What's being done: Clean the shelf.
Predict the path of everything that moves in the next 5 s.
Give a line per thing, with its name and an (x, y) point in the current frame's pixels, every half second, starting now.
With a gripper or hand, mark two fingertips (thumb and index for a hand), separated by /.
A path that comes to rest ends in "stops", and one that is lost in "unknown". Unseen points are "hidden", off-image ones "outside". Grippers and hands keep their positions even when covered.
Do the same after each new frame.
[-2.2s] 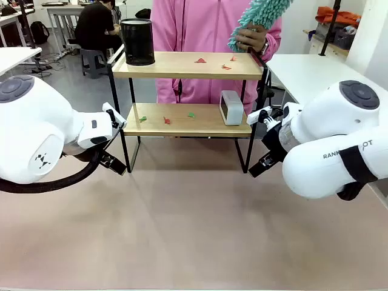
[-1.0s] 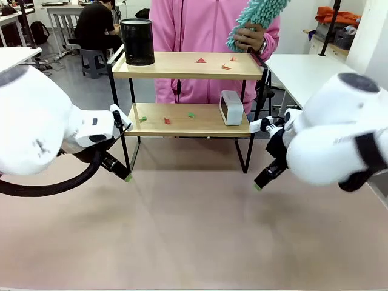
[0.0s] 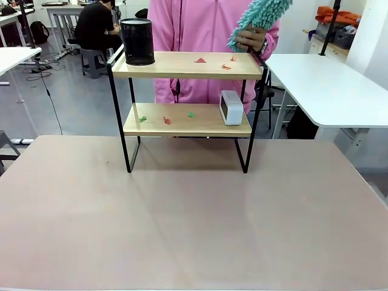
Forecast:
turquoise microfiber duster: (271, 8) (302, 55) (314, 80) (314, 80) (315, 78) (313, 79) (312, 79) (311, 79) (311, 75) (314, 76) (354, 81)
hand with wristwatch: (249, 27)/(238, 33) (269, 50)/(260, 63) (278, 61)/(270, 77) (278, 61)/(270, 77) (278, 60)/(270, 77) (277, 60)/(269, 77) (276, 60)/(269, 77) (275, 60)/(269, 77) (274, 59)/(268, 78) (270, 76)/(265, 91) outside
robot's right gripper: outside outside outside outside outside (342, 107)/(347, 70) (329, 106)/(330, 72) (325, 101)/(327, 75) (325, 87)/(326, 79) (325, 86)/(326, 82) (382, 94)/(383, 89)

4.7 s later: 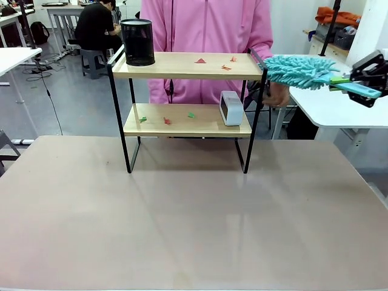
turquoise microfiber duster: (316, 76) (379, 84) (386, 141) (386, 136) (387, 135) (387, 135) (387, 135) (373, 154) (348, 164) (324, 156) (267, 129)
white digital clock: (231, 108) (231, 108) (231, 108) (231, 108) (231, 108) (224, 93) (211, 37) (204, 8) (198, 10) (198, 6) (206, 1)
hand with wristwatch: (268, 88)/(263, 101) outside outside (216, 90)/(227, 89) (216, 98)/(229, 94) (218, 85)/(222, 84) (222, 23)/(213, 35) (212, 4)/(204, 5) (207, 10)/(198, 5) (207, 6)/(198, 1) (212, 2)/(203, 0)
robot's right gripper: (329, 87)/(329, 82) outside outside outside outside outside outside outside outside (386, 182)/(387, 184) (297, 149)/(294, 150)

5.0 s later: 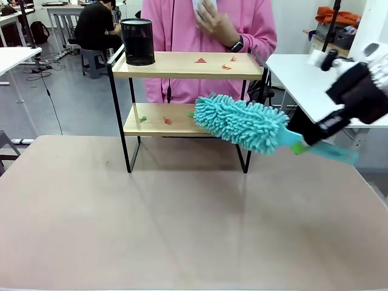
turquoise microfiber duster: (267, 129) (263, 116) (257, 119) (233, 119) (216, 120) (195, 123) (183, 128) (180, 131) (191, 129) (271, 95) (353, 69)
white digital clock: (206, 1) (224, 0) (233, 0) (237, 0) (238, 0) (239, 0) (239, 0) (239, 0) stops
green paper scrap: (143, 119) (143, 119) (143, 119) (143, 119) (143, 119) (142, 121) (134, 131) (131, 148) (132, 175) (133, 181) (133, 181)
green paper scrap: (191, 115) (191, 115) (191, 115) (191, 115) (190, 115) hidden hidden hidden (141, 173) stops
red paper scrap: (167, 121) (167, 121) (167, 121) (167, 121) (167, 121) (164, 124) (150, 138) (144, 155) (152, 173) (153, 176) (153, 176)
hand with wristwatch: (212, 2)/(203, 0) (230, 0)/(221, 0) (240, 0)/(230, 0) (245, 0)/(235, 0) (246, 0)/(237, 0) (247, 0)/(237, 0) (247, 0)/(237, 0) (246, 0)/(237, 0) stops
robot's right gripper: (297, 149)/(294, 150) (284, 134)/(281, 134) (279, 139)/(276, 139) (252, 140)/(248, 140) (233, 141)/(230, 142) (209, 143)/(205, 143) (194, 144)/(191, 145) (216, 149)/(214, 150) (234, 145)/(232, 146) (279, 132)/(280, 132) (381, 99)/(383, 96)

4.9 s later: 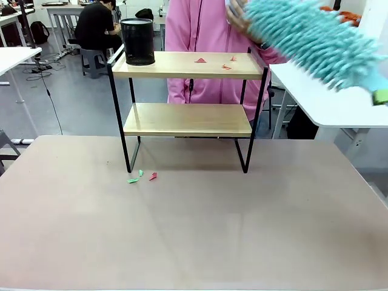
turquoise microfiber duster: (349, 61) (372, 102) (386, 124) (387, 120) (387, 115) (387, 114) (387, 114) (353, 80) (311, 37) (288, 28) (279, 42)
white digital clock: (236, 0) (235, 0) (232, 16) (226, 57) (219, 97) (218, 105) stops
black mesh pen holder: (138, 42) (138, 42) (138, 42) (138, 42) (138, 42) (138, 42) (148, 28) (170, 18) (195, 11) (210, 6) (218, 3)
hand with wristwatch: (244, 0)/(234, 0) (243, 0)/(233, 0) (237, 14)/(231, 14) (226, 51)/(227, 49) (214, 87)/(224, 83) (169, 23)/(168, 36) (161, 2)/(156, 13) (182, 3)/(173, 7) (207, 4)/(193, 2) (221, 4)/(205, 0) (228, 2)/(212, 0)
robot's right gripper: (367, 102)/(369, 100) outside outside outside outside outside outside outside (346, 47)/(344, 43) (315, 46)/(313, 43) (294, 70)/(290, 69)

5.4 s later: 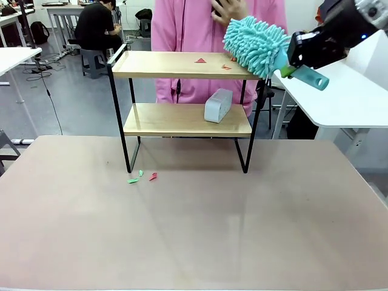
turquoise microfiber duster: (271, 53) (248, 59) (236, 65) (238, 71) (240, 76) (266, 69) (365, 53) (369, 133) (364, 134) stops
black mesh pen holder: (224, 0) (231, 0) (235, 0) (235, 0) (236, 0) (237, 0) (238, 0) (236, 0) (227, 3) (191, 20) (156, 36)
red triangular paper scrap: (201, 61) (194, 61) (182, 85) (162, 145) (150, 181) stops
salmon paper scrap: (233, 59) hidden hidden hidden (152, 189) stops
thin orange paper scrap: (226, 67) (211, 68) (195, 71) (176, 78) (167, 83) (193, 69) (287, 40) (295, 165) (294, 182) stops
hand with wristwatch: (233, 0)/(218, 0) (241, 0)/(226, 0) (245, 0)/(230, 0) (245, 0)/(230, 0) (245, 0)/(231, 0) (247, 0)/(232, 0) (248, 0)/(233, 0) (247, 0)/(232, 0) (237, 1)/(223, 2) (202, 4)/(193, 14) (168, 7)/(164, 26)
robot's right gripper: (287, 76)/(283, 75) (272, 81)/(268, 80) (245, 88)/(242, 87) (285, 101)/(286, 100) (290, 100)/(292, 98) (301, 92)/(303, 89) outside outside stops

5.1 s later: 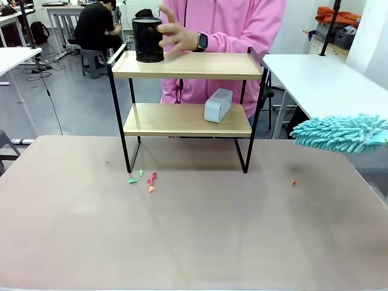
turquoise microfiber duster: (364, 134) (369, 95) (375, 55) (363, 60) (344, 84) (288, 132) (276, 164) stops
hand with wristwatch: (161, 7)/(158, 28) (205, 65)/(205, 81) (249, 122)/(253, 134) (255, 132)/(258, 143) outside outside (255, 133)/(259, 145) stops
robot's left gripper: outside outside outside/(1, 112) outside/(16, 127) (25, 131)/(61, 140) (98, 148)/(124, 156) (141, 145)/(153, 158) (147, 158)/(164, 174) (144, 179)/(163, 193) (153, 175)/(169, 189) (167, 195)/(169, 197)
robot's right gripper: outside outside outside outside outside (374, 141)/(379, 138) (358, 167)/(362, 165) (351, 168)/(356, 166) (351, 166)/(355, 164) stops

